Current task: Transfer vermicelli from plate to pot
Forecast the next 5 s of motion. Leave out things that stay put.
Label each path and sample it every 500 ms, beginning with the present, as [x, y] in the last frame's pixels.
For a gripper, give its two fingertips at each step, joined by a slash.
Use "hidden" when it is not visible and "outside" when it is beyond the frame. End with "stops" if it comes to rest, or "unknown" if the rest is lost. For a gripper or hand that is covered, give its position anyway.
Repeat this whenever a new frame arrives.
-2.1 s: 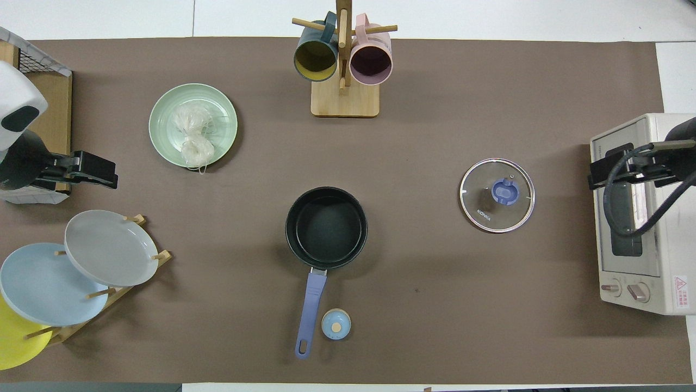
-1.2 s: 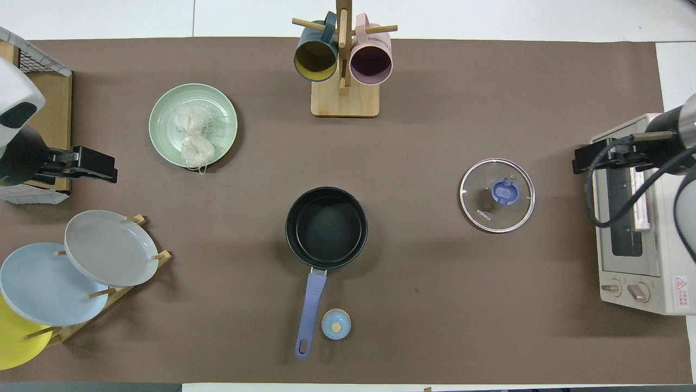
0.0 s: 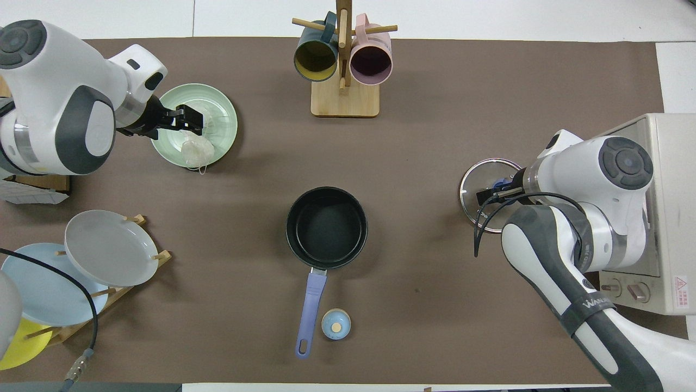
white vermicelli bundle: [195, 133] [195, 133] [193, 135] [183, 132] [190, 148] [282, 221] [343, 260] [336, 248] [330, 240] stops
glass lid with blue knob: [497, 195] [497, 195] [497, 195] [497, 195] [500, 193] [503, 189] [504, 184] [488, 185] [459, 194] [435, 202] [387, 234]
robot's left gripper: [197, 128]/[157, 133] [207, 125]/[169, 127] [196, 123]/[179, 124] [180, 111]/[172, 111] [180, 121]/[171, 123] [289, 198]/[278, 200] [335, 238]/[326, 240] [330, 229]/[322, 230] [324, 209]/[289, 216] [262, 170]/[213, 181] [161, 154]/[109, 167]
robot's right gripper: [520, 189]/[483, 198] [524, 185]/[488, 195] [522, 185]/[488, 195] [517, 187]/[485, 196] [512, 186]/[488, 193] [515, 181]/[491, 188] [513, 174]/[488, 182] [504, 176]/[478, 185] [471, 184]/[444, 191] [448, 193]/[419, 198] [397, 233]/[366, 236]

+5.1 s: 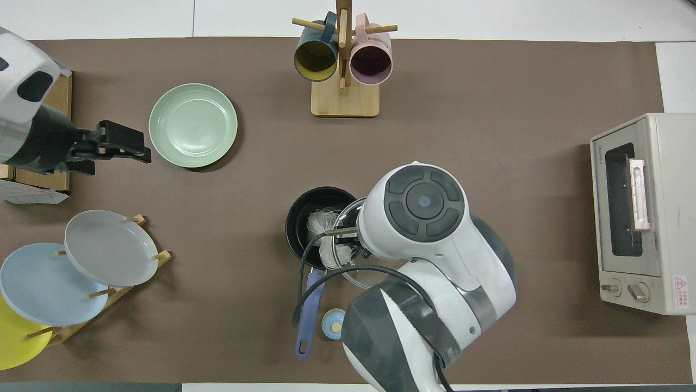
glass lid with blue knob: [375, 243] [344, 254] [342, 230] [340, 223] [335, 225] [331, 226] [328, 228] stops
robot's left gripper: [141, 154]/[88, 166] [93, 156]/[37, 163] [78, 158]/[21, 162] [83, 158]/[25, 162] [85, 160]/[28, 163] [90, 178]/[30, 179] stops
robot's right gripper: [387, 237]/[356, 239] [349, 249]/[319, 249] [352, 229]/[323, 229] [350, 220]/[322, 221] [346, 224]/[318, 223] [343, 226]/[316, 225] [335, 227]/[308, 226] [335, 225]/[308, 225] stops

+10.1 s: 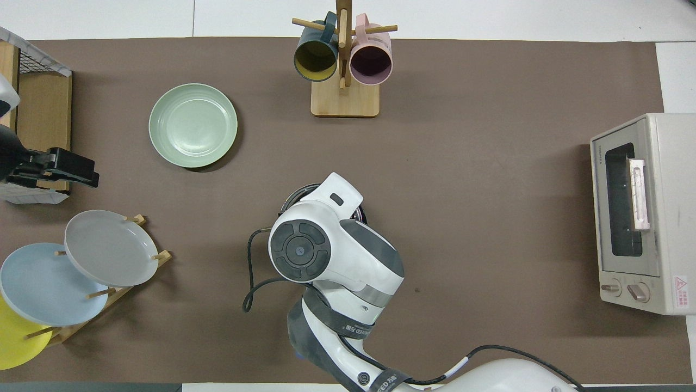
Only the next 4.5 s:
robot's right gripper: [327, 210]/[311, 211] [331, 211]/[314, 212] [332, 211]/[316, 212] [335, 209]/[319, 211] [350, 205]/[314, 209] [397, 181]/[349, 185] [552, 179]/[494, 188] [652, 185]/[590, 192] [655, 185]/[594, 192] [665, 187]/[603, 191]

